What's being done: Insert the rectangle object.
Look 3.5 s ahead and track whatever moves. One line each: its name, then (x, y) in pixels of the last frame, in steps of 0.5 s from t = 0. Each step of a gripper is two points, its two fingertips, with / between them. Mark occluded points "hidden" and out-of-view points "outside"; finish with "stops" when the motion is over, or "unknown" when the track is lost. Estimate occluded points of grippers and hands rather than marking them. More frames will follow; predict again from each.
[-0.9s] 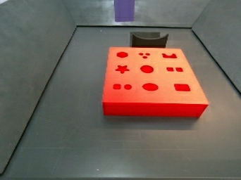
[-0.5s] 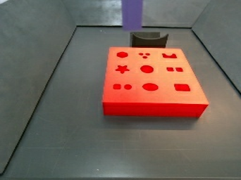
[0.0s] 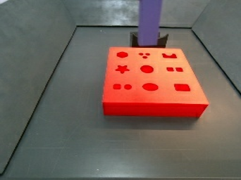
purple rectangular peg: (150, 16) (166, 24) (178, 32) (191, 45) (197, 59) (196, 66) (186, 71) (185, 76)
robot gripper: outside (156, 14)/(181, 12) (169, 25)/(193, 24) (182, 39)/(206, 37) (189, 55)/(211, 53) (188, 62)/(209, 60) (179, 67)/(199, 67) (177, 72)/(197, 71)

